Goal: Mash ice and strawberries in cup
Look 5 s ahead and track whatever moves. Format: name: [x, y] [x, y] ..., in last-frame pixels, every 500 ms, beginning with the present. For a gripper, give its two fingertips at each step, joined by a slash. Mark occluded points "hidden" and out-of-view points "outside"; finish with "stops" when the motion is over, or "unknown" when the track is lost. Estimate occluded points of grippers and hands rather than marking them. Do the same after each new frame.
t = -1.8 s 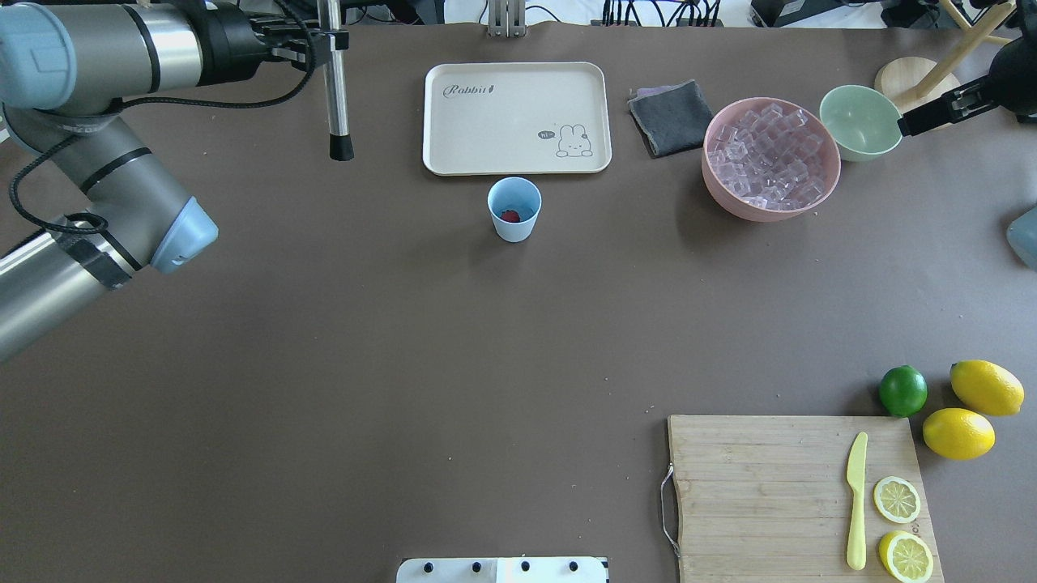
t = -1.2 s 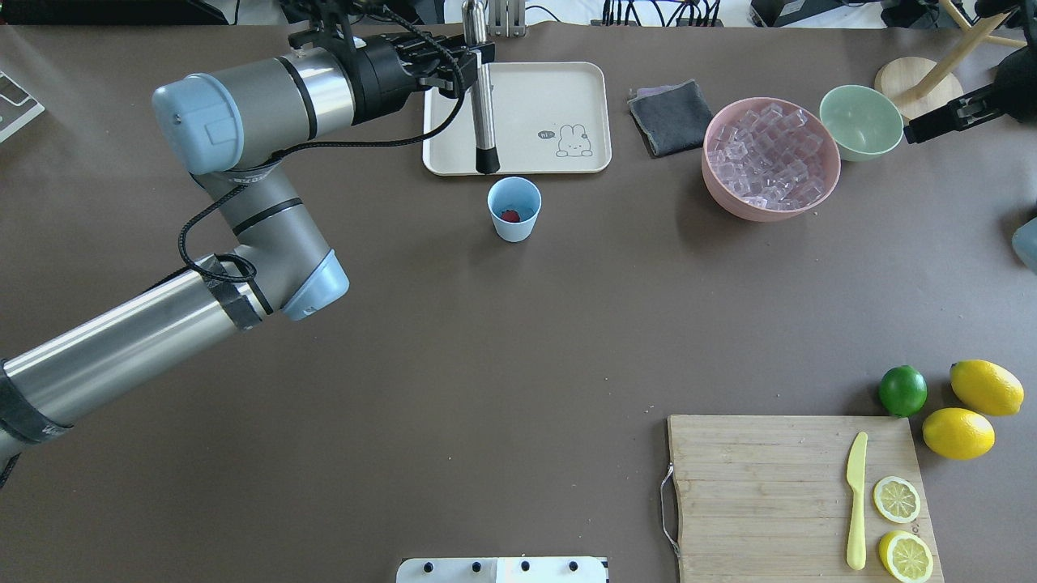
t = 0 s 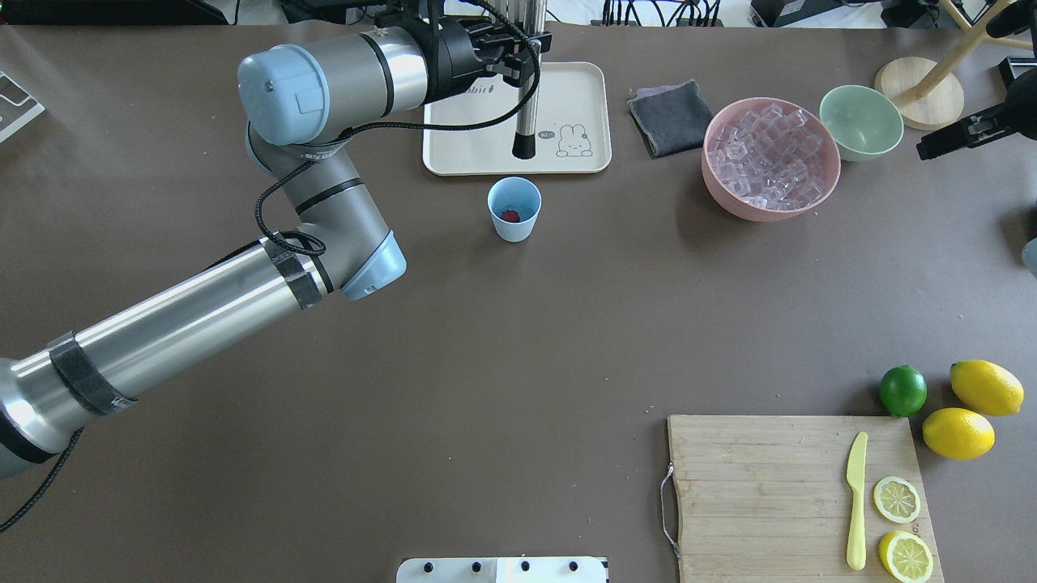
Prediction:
steel muddler with black tip: [528, 75] [515, 85] [495, 93] [474, 102] [487, 109] [501, 117] [508, 128] [514, 138] [514, 147] [515, 134] [518, 115]
robot's left gripper: [531, 31]/[546, 40] [514, 43]/[529, 51] [477, 59]/[490, 67] [470, 58]/[484, 65] [480, 61]/[493, 68] [497, 74]/[511, 81] [505, 83]/[519, 90] [512, 97]/[526, 104] [512, 109]/[525, 116] [522, 95]/[536, 101] [516, 65]/[531, 72]
robot's right gripper: [922, 150]/[989, 127] [923, 137]/[992, 112] [935, 112]/[1008, 84] [936, 102]/[1010, 72] [940, 99]/[1016, 69] [947, 100]/[1024, 71] [955, 108]/[1032, 78] stops

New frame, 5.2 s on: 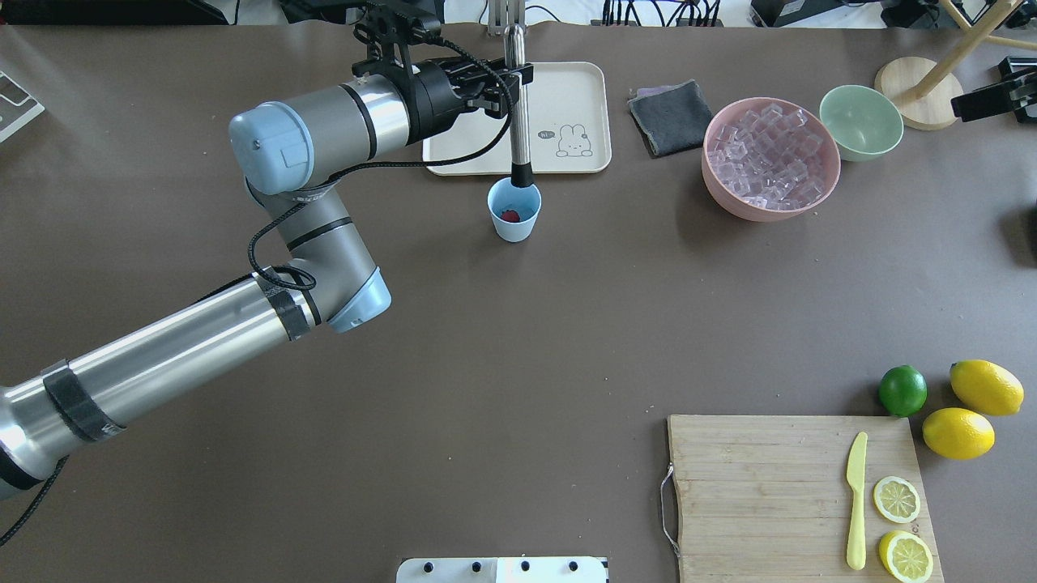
steel muddler with black tip: [518, 107] [510, 135] [509, 147] [515, 149] [499, 99] [371, 51] hidden hidden hidden hidden hidden
robot's left gripper: [511, 70]/[525, 76] [506, 93]/[520, 99] [507, 109]/[520, 115] [513, 107]/[527, 113] [504, 47]/[519, 52] outside outside [92, 59]/[107, 61] outside/[13, 124] outside outside
robot's right gripper: [958, 105]/[1035, 76] [958, 105]/[1035, 76] [959, 107]/outside [961, 109]/outside [959, 112]/outside [948, 118]/[1024, 90] [925, 129]/[996, 99] [908, 140]/[978, 110] stops

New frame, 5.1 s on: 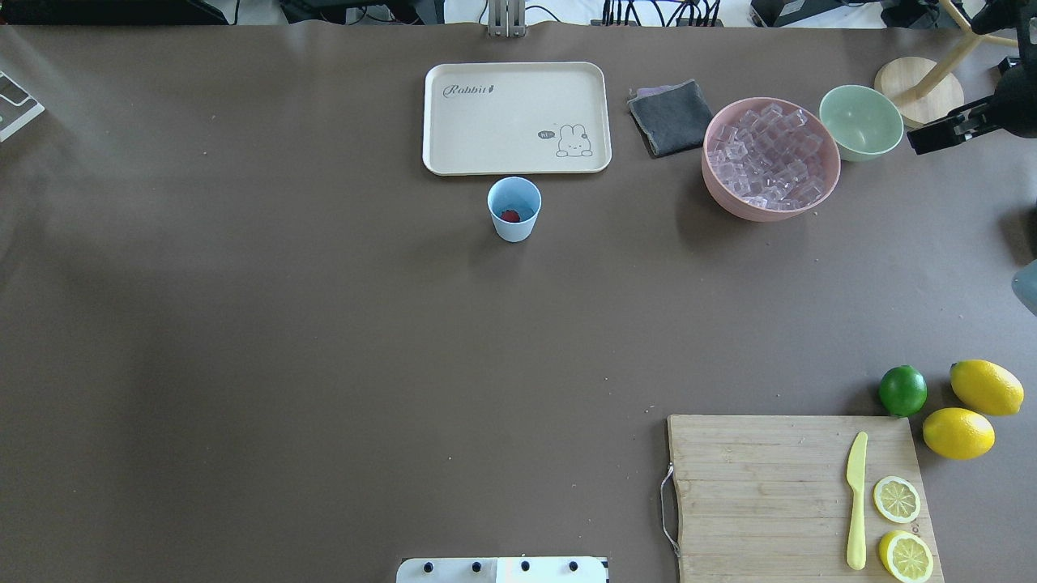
robot's left gripper: outside outside outside outside/[18, 216] outside/[35, 146] outside/[54, 72] outside/[58, 47] outside/[52, 41] outside/[48, 43] outside/[44, 52] outside/[33, 64]
robot's right gripper: [910, 140]/[981, 109] [904, 142]/[976, 109] [898, 146]/[969, 113] [892, 148]/[961, 113] [888, 154]/[956, 121] [919, 153]/[986, 128] [995, 174]/outside [1014, 209]/outside [1018, 200]/outside [1007, 171]/outside [986, 134]/outside

